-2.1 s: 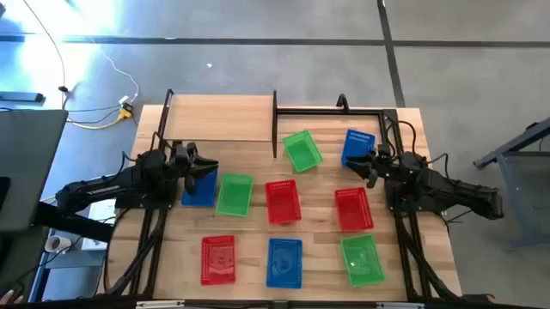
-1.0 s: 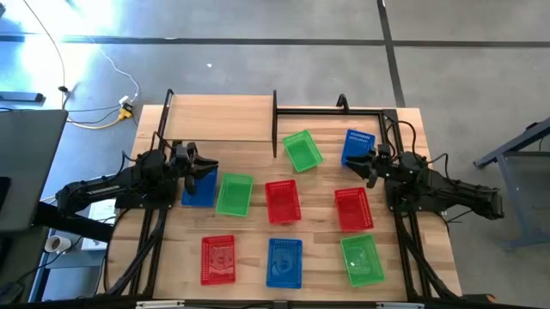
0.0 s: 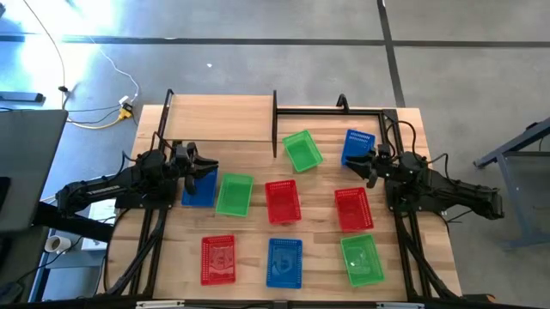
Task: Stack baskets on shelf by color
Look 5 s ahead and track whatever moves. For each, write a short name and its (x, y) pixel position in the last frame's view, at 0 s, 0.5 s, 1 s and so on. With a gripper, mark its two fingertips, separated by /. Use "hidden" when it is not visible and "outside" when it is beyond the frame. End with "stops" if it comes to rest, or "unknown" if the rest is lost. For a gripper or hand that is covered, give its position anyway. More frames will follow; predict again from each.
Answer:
robot's left gripper: (219, 163)/(219, 166) (219, 162)/(219, 164) (218, 157)/(218, 158) (218, 159)/(218, 160) (214, 154)/(214, 155) (215, 147)/(215, 148) (203, 141)/(205, 141) (194, 154)/(197, 155) (188, 165)/(192, 166) (181, 172)/(184, 173) (181, 170)/(188, 172)

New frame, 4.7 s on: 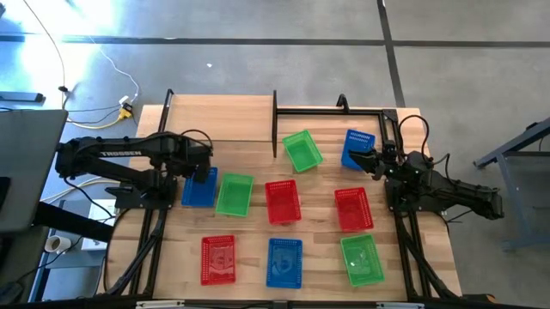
blue plastic basket: (199, 186) (199, 186) (199, 186) (199, 186) (199, 186) (200, 187) (199, 189) (198, 191) (197, 194) (198, 186) (203, 167)
robot's left gripper: (183, 171)/(187, 172) (178, 170)/(186, 173) (181, 173)/(189, 175) (182, 173)/(190, 176) (185, 175)/(192, 178) (185, 177)/(193, 180) (187, 179)/(192, 181) (185, 178)/(185, 178) (186, 180)/(186, 180) (188, 174)/(188, 174) (193, 156)/(193, 156)

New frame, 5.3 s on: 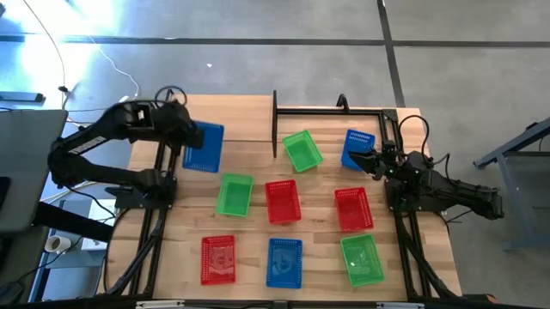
blue plastic basket: (204, 147) (202, 121) (213, 117) (224, 113) (237, 114) (244, 113) (246, 110) (249, 112) (253, 114) stops
robot's left gripper: (190, 134)/(190, 134) (188, 111)/(188, 111) (188, 106)/(188, 106) (202, 107)/(203, 107) (229, 108)/(229, 108) (233, 106)/(233, 106) (232, 104)/(232, 104) (241, 109)/(241, 109) (240, 107)/(242, 107) (238, 105)/(240, 105) (234, 100)/(236, 99)

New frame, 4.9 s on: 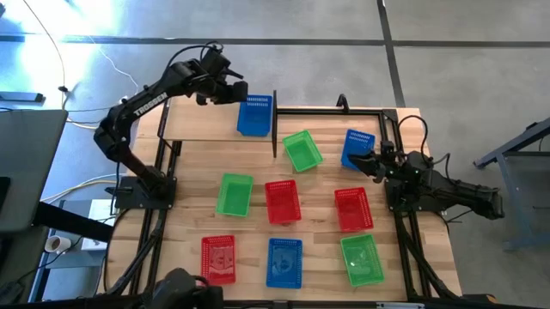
red plastic basket: (283, 202) (283, 202) (283, 202) (283, 202) (283, 202) (283, 202) (283, 202) (283, 202) (284, 204) (277, 199) (269, 176)
robot's left gripper: (235, 101)/(237, 100) (234, 98)/(236, 98) (240, 115)/(241, 116) (246, 141)/(247, 143) (251, 151)/(252, 153) (250, 160)/(251, 163) (246, 162)/(247, 165) (246, 162)/(247, 165) (243, 163)/(244, 166) (239, 156)/(243, 162) (236, 153)/(241, 159)
robot's right gripper: (348, 159)/(347, 156) (348, 156)/(348, 152) (344, 163)/(347, 162) (340, 183)/(345, 183) (325, 197)/(330, 197) (301, 195)/(305, 194) (297, 197)/(303, 195) (292, 201)/(299, 200) (296, 204)/(296, 204) (286, 198)/(286, 198) (282, 170)/(282, 170)

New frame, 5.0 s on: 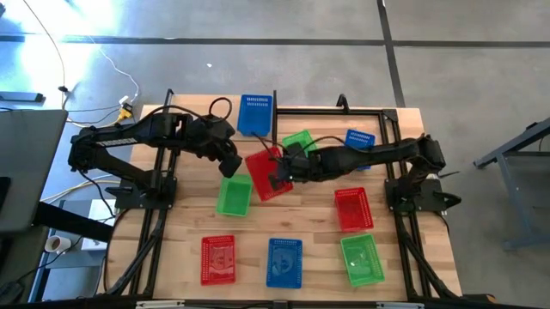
red plastic basket: (269, 173) (266, 153) (263, 148) (264, 147) (260, 144) (256, 146) (245, 142) (231, 132) (219, 115) stops
robot's left gripper: (236, 152)/(242, 159) (235, 145)/(242, 150) (238, 142)/(246, 147) (240, 141)/(247, 144) (242, 138)/(243, 138) (242, 137)/(242, 137) (232, 129)/(232, 129) (219, 116)/(219, 116) (204, 96)/(204, 96) (199, 96)/(199, 96) (202, 101)/(202, 101)
robot's right gripper: (282, 168)/(282, 168) (278, 147)/(278, 147) (273, 143)/(273, 143) (274, 141)/(274, 141) (273, 142)/(273, 142) (269, 146)/(274, 142) (272, 141)/(279, 134) (276, 138)/(284, 132) (280, 136)/(288, 128) (284, 134)/(291, 126) (291, 139)/(296, 130)

